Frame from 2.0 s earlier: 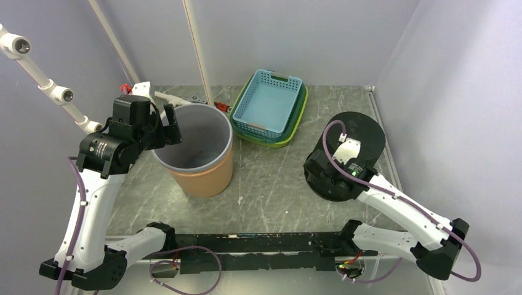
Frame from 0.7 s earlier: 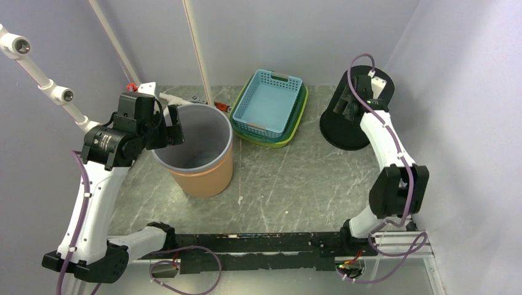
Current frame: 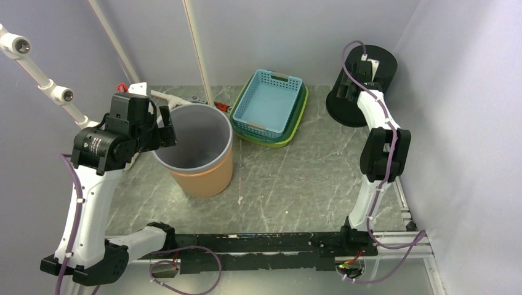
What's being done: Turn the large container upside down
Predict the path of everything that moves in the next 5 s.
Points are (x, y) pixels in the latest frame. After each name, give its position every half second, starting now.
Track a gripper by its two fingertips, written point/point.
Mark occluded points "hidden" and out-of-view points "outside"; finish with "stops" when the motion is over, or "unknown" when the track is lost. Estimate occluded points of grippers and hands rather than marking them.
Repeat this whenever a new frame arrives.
large grey bucket: (194, 144) (194, 144) (194, 144) (194, 144) (195, 144) (198, 143) (205, 146) (214, 151) (238, 148) (246, 147) (246, 146)
orange bucket: (198, 158) (198, 158) (198, 158) (198, 158) (199, 158) (201, 158) (208, 159) (216, 162) (239, 161) (247, 161) (247, 158)
robot's left gripper: (142, 142)/(172, 136) (142, 143)/(172, 137) (140, 144)/(170, 139) (145, 151)/(172, 144) (155, 152)/(173, 146) (160, 151)/(168, 149) (168, 148)/(171, 148) (173, 149)/(185, 146) (191, 148)/(203, 145) (203, 151)/(213, 147) (210, 152)/(215, 150)
robot's right gripper: (346, 97)/(367, 103) (341, 95)/(362, 100) (335, 101)/(356, 108) (310, 106)/(331, 113) (248, 115)/(265, 114) (222, 139)/(239, 133) (232, 137)/(245, 132) (249, 134)/(250, 134) (276, 134)/(276, 134) (281, 133)/(281, 133) (281, 134)/(282, 134)

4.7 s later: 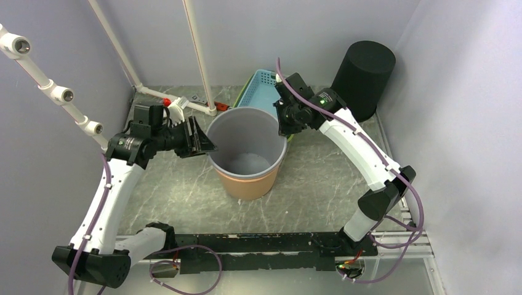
large grey bucket: (246, 147) (246, 144) (244, 145) (242, 146) (242, 146) (240, 146) (239, 146) (237, 144) (236, 141) (234, 141) (237, 146)
orange bucket: (247, 161) (247, 156) (244, 159) (242, 161) (242, 161) (242, 161) (240, 159) (237, 158) (235, 158) (236, 157) (241, 159)
robot's left gripper: (209, 151)/(217, 148) (209, 150)/(211, 149) (205, 148)/(212, 146) (205, 151)/(211, 149) (206, 150)/(209, 149) (203, 149)/(206, 148) (202, 149)/(204, 148) (198, 148)/(211, 144) (200, 146)/(205, 145) stops
robot's right gripper: (281, 133)/(282, 133) (280, 133)/(281, 132) (278, 134)/(279, 134) (275, 133)/(277, 133) (271, 134)/(276, 133) (264, 136)/(274, 135) (271, 134)/(272, 134) (272, 131)/(272, 132) (270, 130)/(271, 130) (268, 130)/(271, 131) (268, 132)/(276, 136)

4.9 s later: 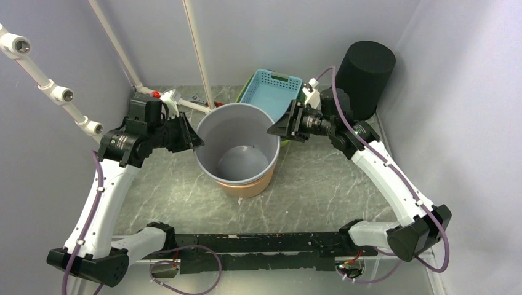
large grey bucket: (237, 146) (238, 146) (239, 145) (245, 141) (250, 137) (247, 131) (244, 128) (242, 126) (245, 124) (250, 123) (266, 120)
orange bucket: (241, 159) (241, 159) (242, 159) (245, 158) (242, 156) (233, 153) (225, 150) (219, 150) (216, 150) (213, 149) (212, 149)
robot's left gripper: (200, 143)/(203, 142) (201, 143)/(203, 142) (202, 142)/(204, 141) (190, 139)/(206, 135) (173, 140)/(193, 133) (184, 146)/(201, 139) (180, 147)/(195, 141) (175, 148)/(189, 143) (170, 146)/(186, 140) (168, 144)/(185, 137) (180, 137)/(199, 132)
robot's right gripper: (268, 131)/(276, 134) (267, 136)/(276, 137) (275, 137)/(276, 137) (280, 134)/(282, 134) (289, 134)/(291, 135) (284, 129)/(286, 130) (281, 129)/(282, 129) (282, 127)/(283, 128) (288, 121)/(289, 122) (297, 119)/(298, 120) (313, 119)/(314, 119)

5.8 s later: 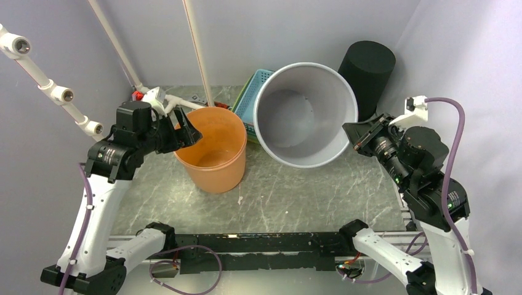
large grey bucket: (305, 115) (287, 145) (266, 160) (264, 161) (270, 165) (273, 168) (273, 168) (272, 170) (270, 174) stops
orange bucket: (210, 149) (208, 149) (196, 146) (189, 144) stops
robot's left gripper: (180, 141)/(201, 135) (178, 141)/(200, 135) (178, 138)/(199, 133) (207, 137)/(222, 136) (227, 156)/(241, 156) (227, 156)/(240, 156) (229, 160)/(240, 160) (232, 158)/(237, 158) (229, 156)/(235, 156) (223, 155)/(242, 156) (215, 150)/(235, 151)
robot's right gripper: (346, 124)/(347, 125) (325, 148)/(327, 148) (299, 155)/(301, 156) (304, 150)/(306, 150) (309, 156)/(311, 157) (302, 152)/(318, 156) (308, 151)/(331, 156) (303, 161)/(318, 166) (303, 160)/(311, 166) (301, 163)/(314, 174) (300, 168)/(307, 178)

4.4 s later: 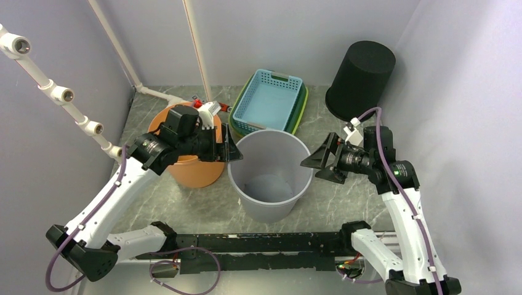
large grey bucket: (270, 174) (270, 174) (266, 178) (262, 186) (260, 176) (263, 167) (261, 166) (261, 165) (262, 162) (265, 159) (282, 156)
robot's left gripper: (224, 156)/(242, 156) (215, 150)/(236, 151) (227, 159)/(239, 159) (231, 158)/(233, 159) (228, 152)/(228, 152) (230, 146)/(230, 146) (228, 148)/(228, 148) (228, 148)/(228, 147) (228, 147)/(229, 147) (225, 151)/(242, 150) (224, 149)/(243, 149)
robot's right gripper: (302, 163)/(316, 174) (301, 168)/(308, 178) (303, 171)/(305, 174) (301, 168)/(302, 170) (301, 169)/(307, 173) (298, 171)/(300, 174) (297, 165)/(298, 168) (298, 161)/(299, 164) (299, 161)/(299, 162) (302, 156)/(302, 156) (310, 151)/(310, 152)

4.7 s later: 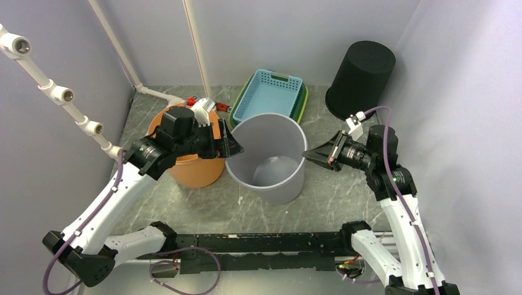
large grey bucket: (267, 157) (297, 154) (316, 158) (326, 167) (336, 176) (331, 174) (319, 166) (309, 157) (299, 157) (290, 161) (284, 166)
robot's left gripper: (224, 150)/(243, 149) (222, 148)/(241, 148) (212, 143)/(233, 144) (206, 142)/(228, 143) (202, 144)/(225, 145) (187, 144)/(213, 143) (171, 145)/(198, 141) (164, 147)/(191, 141) (163, 147)/(190, 141) (160, 147)/(187, 140) (157, 147)/(185, 140)
robot's right gripper: (305, 154)/(305, 154) (318, 148)/(319, 149) (336, 153)/(337, 153) (340, 158)/(340, 158) (321, 167)/(321, 167) (305, 169)/(306, 168) (291, 171)/(292, 170) (275, 184)/(275, 184) (267, 196)/(268, 195) (263, 210)/(263, 210) (263, 218)/(263, 217)

